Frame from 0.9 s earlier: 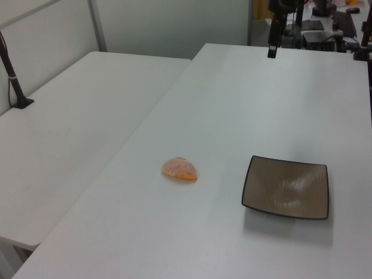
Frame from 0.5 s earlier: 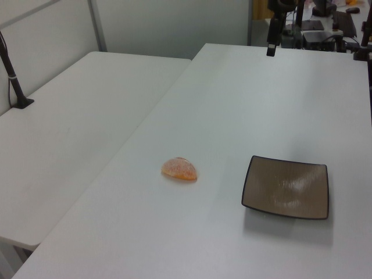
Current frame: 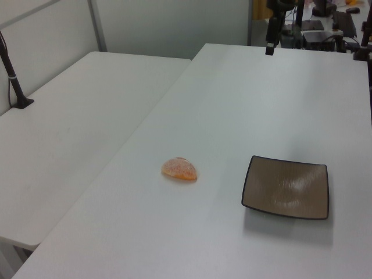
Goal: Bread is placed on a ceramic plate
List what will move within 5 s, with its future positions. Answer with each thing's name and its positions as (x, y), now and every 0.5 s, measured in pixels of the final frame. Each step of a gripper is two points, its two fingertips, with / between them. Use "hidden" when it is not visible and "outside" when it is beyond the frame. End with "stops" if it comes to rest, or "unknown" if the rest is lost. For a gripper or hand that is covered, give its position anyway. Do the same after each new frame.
sugared bread: (180, 169) (180, 169) (180, 169) (180, 169) (180, 169) (180, 169) (180, 169) (180, 169) (179, 169) (178, 170) (185, 138)
gripper: (275, 45)/(269, 55) (272, 50)/(267, 60) (243, 62)/(239, 73) (213, 91)/(209, 103) (201, 119)/(195, 133) (193, 136)/(186, 152) (191, 150)/(184, 167) (184, 153)/(176, 171) (184, 161)/(177, 178) (180, 168)/(177, 174) (187, 139)/(184, 145)

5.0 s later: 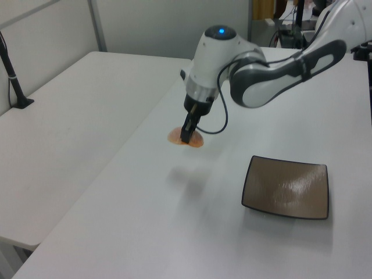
sugared bread: (185, 137) (221, 107) (267, 99) (295, 127) (298, 168) (287, 185) (287, 191) (286, 189) stops
gripper: (188, 138)/(185, 143) (224, 107)/(221, 112) (268, 98)/(268, 102) (297, 126)/(298, 131) (298, 166)/(299, 173) (287, 183)/(288, 190) (285, 180)/(287, 197) (282, 171)/(285, 194) (271, 118)/(268, 137) (268, 70)/(259, 84) (269, 51)/(260, 61)

